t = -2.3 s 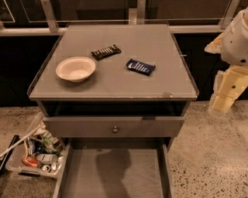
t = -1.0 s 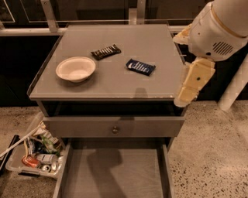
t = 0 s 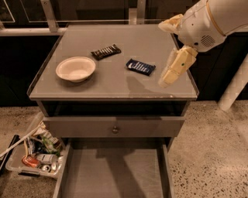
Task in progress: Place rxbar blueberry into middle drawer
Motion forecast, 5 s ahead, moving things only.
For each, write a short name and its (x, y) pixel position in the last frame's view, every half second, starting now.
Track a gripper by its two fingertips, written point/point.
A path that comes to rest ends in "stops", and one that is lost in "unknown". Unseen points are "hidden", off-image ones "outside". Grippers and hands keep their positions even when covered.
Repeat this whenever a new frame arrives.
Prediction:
robot gripper: (162, 85)/(159, 26) (153, 83)/(152, 26) (144, 80)/(147, 30) (143, 82)/(149, 40) (140, 82)/(148, 45) (137, 80)/(145, 47) (138, 81)/(146, 52) (138, 82)/(147, 53) (137, 81)/(146, 56) (138, 76)/(141, 63) (138, 74)/(139, 65)

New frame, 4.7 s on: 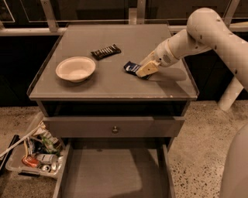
blue rxbar snack bar: (138, 71) (138, 71) (138, 71) (138, 72) (142, 76) (151, 79) (159, 81) (163, 91) (167, 113) (164, 127) (158, 138)
robot gripper: (138, 74)/(139, 65) (138, 74)/(139, 65) (138, 74)/(139, 65) (139, 75)/(140, 66) (144, 76)/(144, 68) (152, 73)/(151, 69) (162, 75)/(160, 71) (166, 86)/(164, 82) (170, 107)/(168, 103) (167, 122)/(165, 118) (160, 133)/(160, 129)

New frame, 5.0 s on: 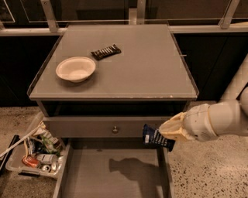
blue rxbar snack bar: (158, 138) (146, 150) (138, 158) (136, 159) (134, 159) (132, 161) (129, 164) (128, 169) (126, 173) stops
robot gripper: (160, 133)/(160, 129) (148, 146)/(147, 142) (139, 154)/(139, 151) (136, 156)/(137, 152) (134, 156)/(135, 153) (133, 159)/(133, 155) (131, 162)/(131, 158) (128, 168)/(129, 164) (127, 172)/(127, 168) (127, 172)/(127, 168) (126, 176)/(127, 164)

